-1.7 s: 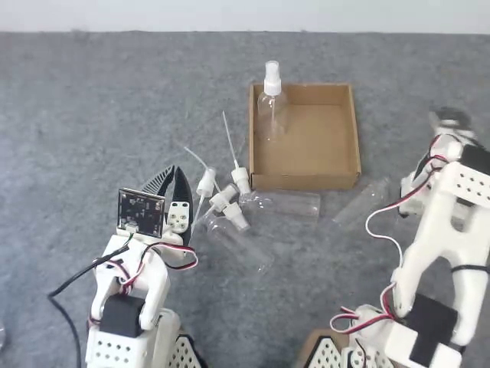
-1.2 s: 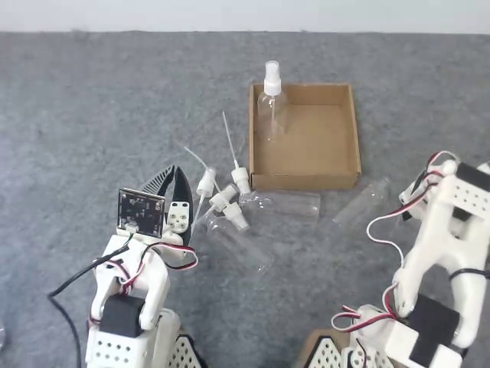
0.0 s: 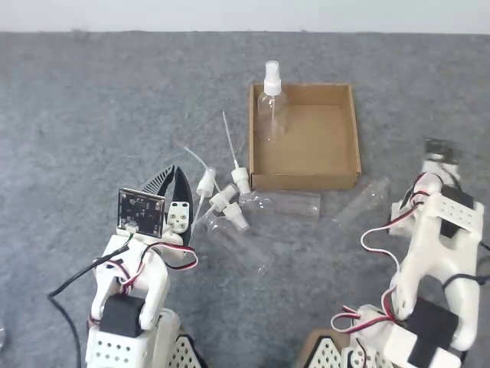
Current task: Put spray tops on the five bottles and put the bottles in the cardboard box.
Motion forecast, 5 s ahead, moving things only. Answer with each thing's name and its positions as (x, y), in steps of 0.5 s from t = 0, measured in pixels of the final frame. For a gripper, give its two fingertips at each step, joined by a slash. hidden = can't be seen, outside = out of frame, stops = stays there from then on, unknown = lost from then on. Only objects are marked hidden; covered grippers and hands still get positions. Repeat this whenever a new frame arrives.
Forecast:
white spray top with tube: (204, 191) (203, 194) (202, 196) (200, 197) (199, 196) (183, 197) hidden hidden hidden hidden hidden
clear plastic bottle: hidden hidden (420, 228) (420, 228) (420, 228) (420, 228) (424, 228) hidden hidden hidden (420, 178)
left gripper: (173, 166)/(178, 166) (178, 171)/(192, 175) (183, 177)/(205, 184) (186, 179)/(208, 186) (189, 180)/(207, 185) (177, 182)/(193, 186) (155, 186)/(172, 189) (153, 197)/(171, 201) (155, 204)/(173, 207) (156, 188)/(174, 189) (157, 161)/(176, 159)
right gripper: (410, 228)/(443, 228) (412, 236)/(443, 228) (415, 244)/(444, 228) (416, 245)/(444, 228) (416, 245)/(444, 228) (416, 245)/(444, 228) (416, 243)/(445, 228) (409, 236)/(440, 222) (405, 235)/(435, 220) (407, 218)/(435, 204) (410, 188)/(438, 175)

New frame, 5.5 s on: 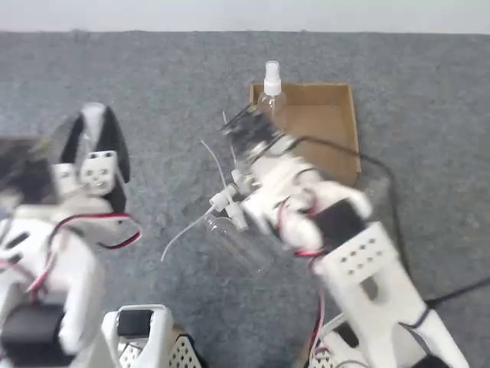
white spray top with tube: (93, 127) (96, 120) (126, 113) (136, 106) (168, 136) (176, 144) (186, 159) (196, 174) (200, 180) stops
clear plastic bottle: hidden hidden hidden (211, 226) (211, 228) (211, 211) (213, 211) stops
left gripper: (82, 113)/(107, 107) (75, 98)/(101, 87) (107, 88)/(132, 81) (118, 81)/(142, 74) (154, 114)/(175, 110) (161, 121)/(181, 117) (138, 136)/(167, 134) (116, 150)/(153, 150) (118, 171)/(153, 169) (129, 203)/(164, 201) (133, 221)/(169, 219)
right gripper: (249, 203)/(276, 182) (193, 226)/(224, 203) (187, 230)/(218, 206) (180, 233)/(211, 207) (183, 235)/(214, 209) (181, 210)/(211, 184) (184, 208)/(215, 184) (186, 206)/(218, 184) stops

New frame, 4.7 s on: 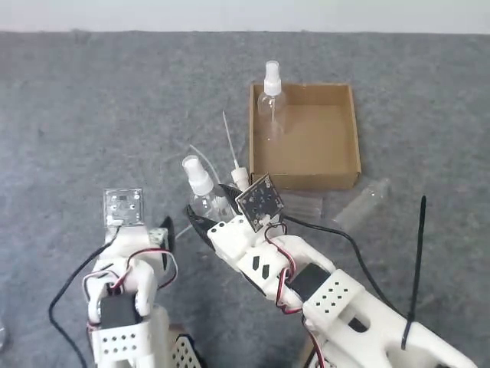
white spray top with tube: (200, 180) (200, 181) (200, 181) (201, 182) (201, 182) (201, 182) (201, 182) (201, 182) (208, 176) (239, 147) (234, 117)
clear plastic bottle: (215, 212) (215, 213) (216, 213) (216, 214) (216, 214) (216, 214) (216, 214) (216, 214) (222, 209) (248, 183) (244, 155)
left gripper: (132, 218)/(168, 216) (134, 223)/(169, 221) (136, 227)/(170, 226) (138, 232)/(171, 231) (138, 232)/(171, 231) (138, 232)/(171, 231) (138, 232)/(171, 231) (138, 232)/(171, 230) (129, 211)/(164, 210) (120, 165)/(165, 169) (159, 166)/(211, 186)
right gripper: (188, 205)/(220, 184) (188, 206)/(220, 185) (189, 206)/(220, 186) (189, 207)/(220, 186) (189, 207)/(220, 186) (189, 207)/(220, 186) (189, 207)/(220, 186) (189, 207)/(220, 186) (197, 203)/(228, 183) (225, 176)/(261, 162) (219, 149)/(258, 136)

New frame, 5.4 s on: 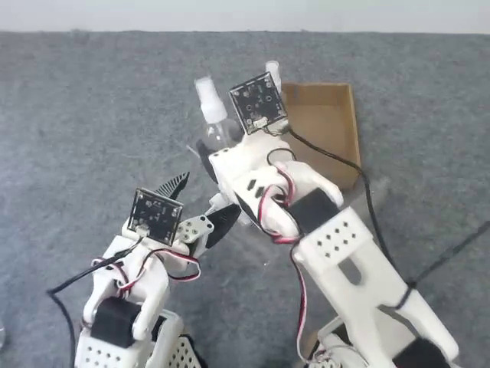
white spray top with tube: (213, 106) (230, 122) (298, 83) (337, 56) (333, 59) (330, 63) (328, 67) (327, 68) (328, 70) (332, 73) hidden
clear plastic bottle: (226, 144) (240, 158) (298, 118) (332, 90) (328, 92) (325, 94) (322, 97) (322, 98) (322, 98) hidden hidden
left gripper: (189, 172)/(240, 206) (191, 172)/(242, 207) (175, 169)/(216, 186) (163, 167)/(192, 171) (161, 166)/(179, 169) (158, 165)/(167, 167) (157, 165)/(162, 166) stops
right gripper: (199, 141)/(237, 124) (212, 153)/(251, 139) (273, 107)/(314, 99) (311, 76)/(351, 72) (310, 77)/(346, 74) (308, 78)/(341, 76) (308, 81)/(339, 79) (308, 83)/(338, 81) (307, 88)/(341, 84) (305, 93)/(347, 88) (308, 80)/(351, 78)

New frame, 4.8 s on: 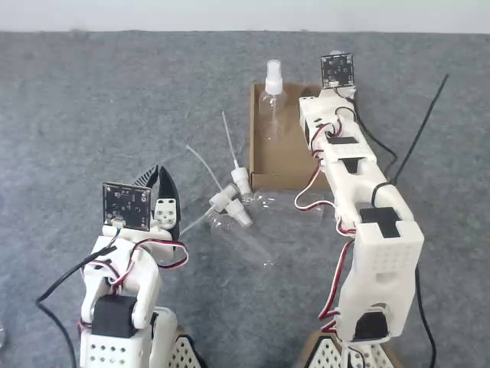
white spray top with tube: (216, 205) (216, 205) (216, 205) (216, 205) (216, 205) (216, 205) (216, 205) (216, 205) (211, 200) (199, 187) (194, 187)
clear plastic bottle: hidden hidden (362, 204) (362, 204) (362, 204) hidden hidden (412, 212) stops
left gripper: (158, 165)/(162, 166) (158, 165)/(162, 166) (158, 165)/(162, 166) (158, 165)/(162, 166) (158, 165)/(162, 166) (158, 165)/(162, 166) (160, 169)/(167, 170) (176, 185)/(190, 189) (193, 196)/(210, 203) (186, 182)/(201, 190) (188, 178)/(207, 186)
right gripper: (305, 92)/(348, 87) (318, 66)/(358, 66) (333, 74)/(371, 75) (338, 128)/(376, 130) (340, 179)/(376, 185) (355, 206)/(390, 212) (390, 222)/(421, 219) (406, 233)/(433, 219) stops

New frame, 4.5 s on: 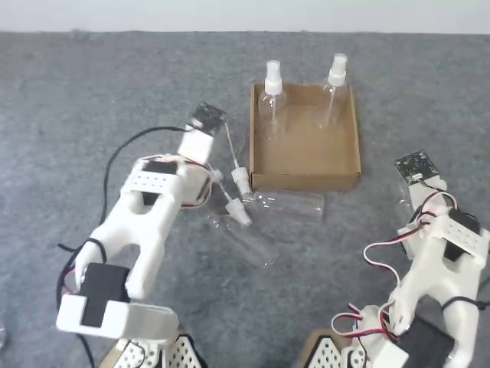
white spray top with tube: (199, 187) (194, 187) (189, 188) hidden (174, 199) (173, 199) (164, 186) hidden hidden hidden hidden
left gripper: (186, 182)/(201, 190) (188, 178)/(207, 186) (189, 174)/(213, 182) (182, 170)/(202, 177) (172, 180)/(193, 190) (170, 182)/(187, 190) (160, 171)/(176, 176) (159, 179)/(176, 183) (162, 191)/(179, 196) (165, 204)/(182, 209) (165, 204)/(182, 209)
right gripper: (406, 234)/(433, 219) (406, 234)/(433, 219) (406, 234)/(433, 219) (406, 234)/(433, 219) (406, 234)/(433, 219) (406, 234)/(433, 219) (405, 234)/(432, 219) (402, 230)/(430, 215) (400, 225)/(427, 210) (397, 219)/(425, 205) (387, 187)/(416, 174)

